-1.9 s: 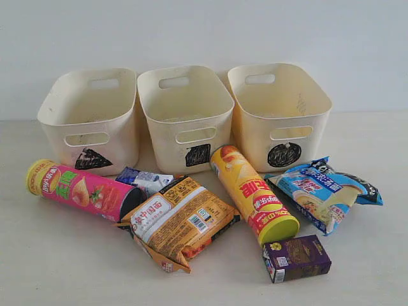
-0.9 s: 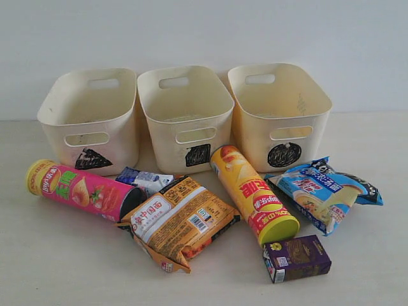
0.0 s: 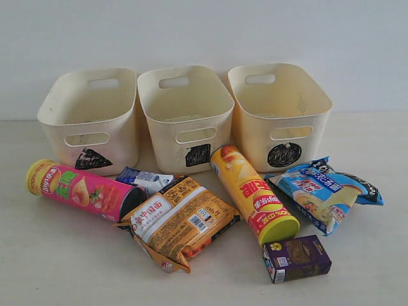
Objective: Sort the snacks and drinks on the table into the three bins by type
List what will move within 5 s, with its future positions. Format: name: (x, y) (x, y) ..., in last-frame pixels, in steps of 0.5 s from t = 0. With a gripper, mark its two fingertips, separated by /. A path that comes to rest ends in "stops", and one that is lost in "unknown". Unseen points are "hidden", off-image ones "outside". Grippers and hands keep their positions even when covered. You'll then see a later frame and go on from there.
blue instant noodle packet: (323, 193) (323, 193) (323, 193) (323, 193) (323, 193) (323, 193) (323, 193) (324, 200) (331, 195) (341, 181) (345, 161)
purple drink carton: (296, 259) (296, 259) (296, 259) (296, 259) (296, 259) (296, 259) (296, 259) (292, 262) stops
robot's right gripper: outside outside (399, 88)/(399, 88) (404, 119)/(404, 119) (376, 144)/(402, 155) (354, 164)/(384, 185) (326, 175)/(355, 196) (317, 185)/(339, 204) (328, 198)/(337, 205) (356, 178)/(364, 183) (360, 153)/(368, 159)

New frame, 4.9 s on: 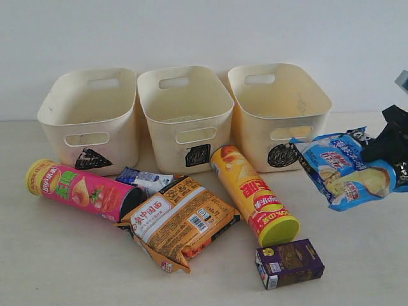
blue instant noodle packet: (349, 169) (330, 128) (310, 86) (290, 45) (286, 65) (282, 85) (279, 105) stops
robot's right gripper: (361, 159)/(369, 165) (343, 111)/(350, 118) (318, 51)/(325, 58) (299, 37)/(310, 39) (281, 57)/(293, 54) (272, 75)/(300, 69) (267, 55)/(273, 53) (304, 58)/(304, 58) (274, 112)/(274, 112) (206, 185)/(219, 155) (188, 227)/(213, 206)

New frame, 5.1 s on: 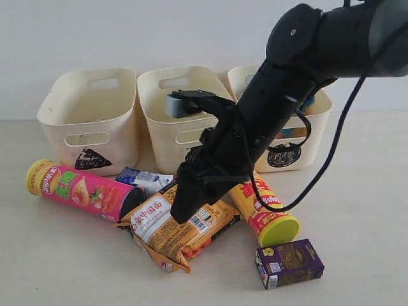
orange instant noodle packet: (180, 222) (180, 222) (180, 222) (180, 222) (180, 222) (180, 222) (180, 222) (180, 221) (179, 218) (181, 214) (182, 205)
robot's right gripper: (175, 219)/(203, 203) (163, 212)/(202, 193) (175, 247)/(196, 208) (191, 218)/(192, 218) (191, 269)/(191, 262) (184, 281)/(170, 214) (187, 275)/(167, 219) (198, 267)/(180, 214) (191, 256)/(175, 207) (192, 246)/(185, 226) (191, 214)/(191, 212)

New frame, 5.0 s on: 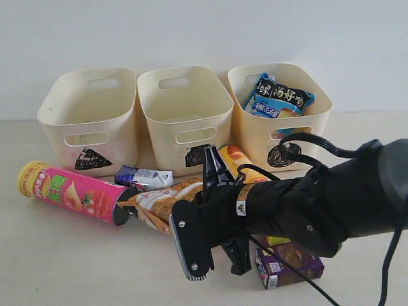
orange instant noodle packet: (182, 205) (175, 180) (182, 128) (229, 90) (285, 133) (302, 170) (302, 170) (302, 170) (302, 170) (302, 170) (296, 173)
yellow chip can: (256, 196) (251, 198) (240, 203) (236, 205) (237, 204) (239, 203) (242, 201) (245, 200) (241, 202) (243, 201) (244, 201)
robot's right gripper: (191, 214)/(191, 212) (186, 185)/(186, 184) (188, 126)/(188, 125) (253, 78)/(253, 78) (280, 17)/(280, 17) (284, 24)/(284, 24) (303, 87)/(303, 87) (372, 127)/(377, 127) (337, 173)/(352, 168) (314, 177)/(325, 165) (311, 181)/(317, 175)

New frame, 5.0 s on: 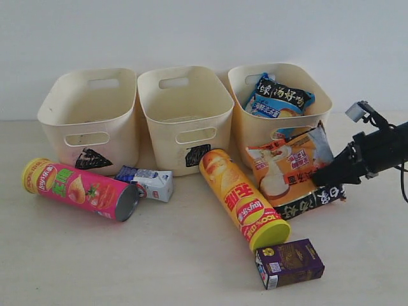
orange instant noodle packet: (296, 173) (295, 170) (299, 109) (307, 46) (293, 42) (281, 66) (275, 98) (274, 105) stops
yellow chip can: (244, 201) (219, 210) (221, 210) (230, 207) (252, 198) (257, 196) (244, 201) (234, 205) (236, 204) (242, 201) (247, 199)
robot's right gripper: (311, 181)/(317, 175) (314, 174)/(316, 171) (332, 118)/(335, 115) (327, 53)/(332, 52) (306, 42)/(316, 40) (289, 75)/(299, 74) (288, 55)/(314, 50) (289, 74)/(289, 74) (381, 106)/(381, 106) outside outside

